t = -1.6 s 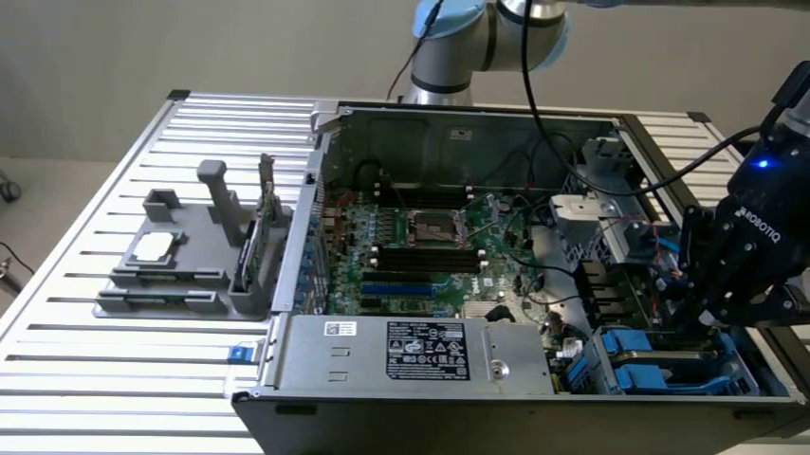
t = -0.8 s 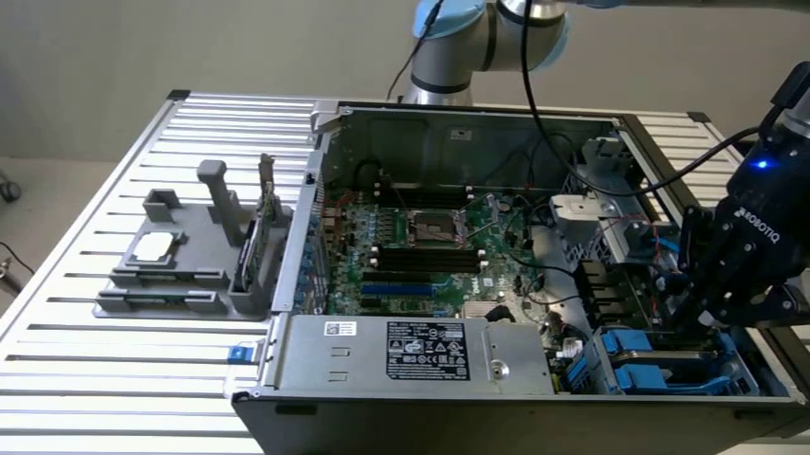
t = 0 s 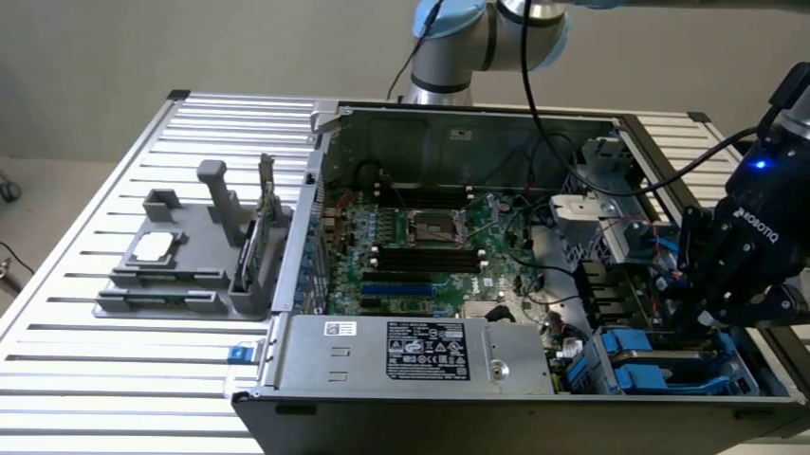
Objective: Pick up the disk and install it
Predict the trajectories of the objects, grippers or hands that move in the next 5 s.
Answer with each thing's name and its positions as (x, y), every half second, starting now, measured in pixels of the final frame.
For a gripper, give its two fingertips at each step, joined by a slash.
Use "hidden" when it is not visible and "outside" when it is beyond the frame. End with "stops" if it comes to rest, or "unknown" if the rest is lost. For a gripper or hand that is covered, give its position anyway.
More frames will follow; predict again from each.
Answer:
gripper: (676, 340)/(673, 334) (676, 340)/(673, 334) (681, 341)/(673, 329) (686, 337)/(678, 324) (678, 336)/(670, 323) (659, 335)/(652, 323) stops

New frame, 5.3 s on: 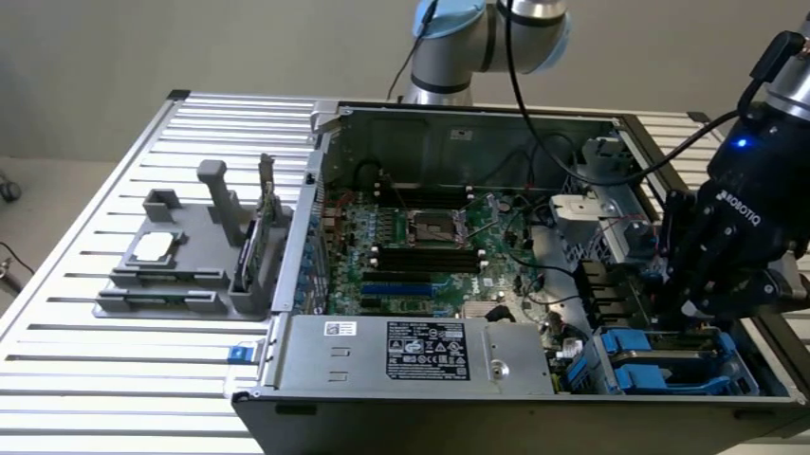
gripper: (662, 332)/(654, 319) (676, 327)/(668, 314) (689, 321)/(680, 308) (694, 314)/(685, 301) (703, 297)/(694, 285) (702, 294)/(693, 281) (687, 294)/(678, 282) (679, 294)/(670, 282) (673, 296)/(665, 284) (668, 299)/(660, 287) (665, 300)/(658, 289)

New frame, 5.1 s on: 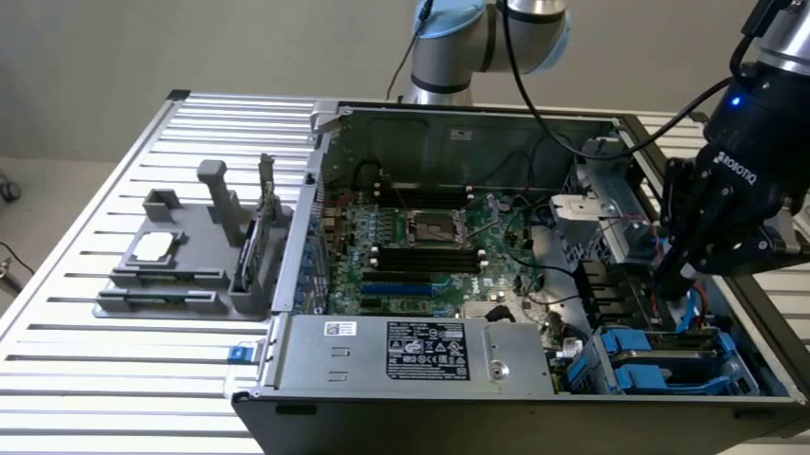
gripper: (663, 298)/(658, 290) (659, 298)/(656, 293) (655, 300)/(652, 294) (655, 302)/(651, 297) (655, 305)/(652, 300) (656, 308)/(653, 302) (658, 312)/(655, 306) (660, 316)/(657, 310) (662, 319)/(658, 313) (663, 323)/(659, 317) (664, 327)/(660, 321)

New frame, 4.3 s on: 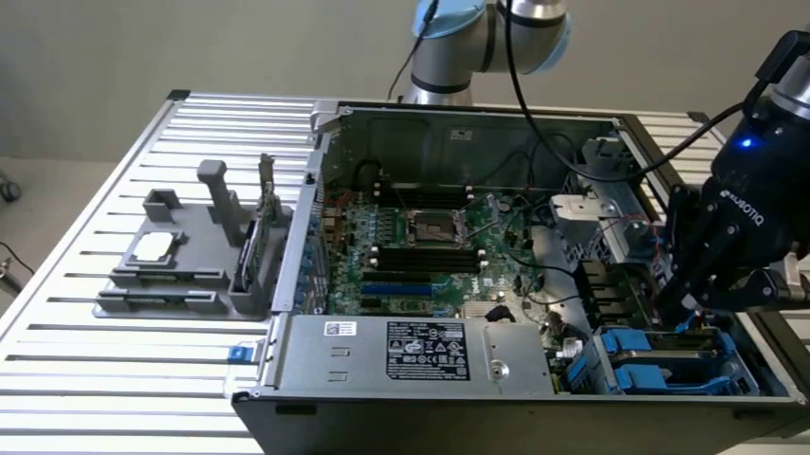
gripper: (662, 322)/(659, 316) (663, 325)/(660, 319) (663, 329)/(660, 323) (663, 331)/(660, 324) (664, 332)/(661, 326) (665, 333)/(661, 327) stops

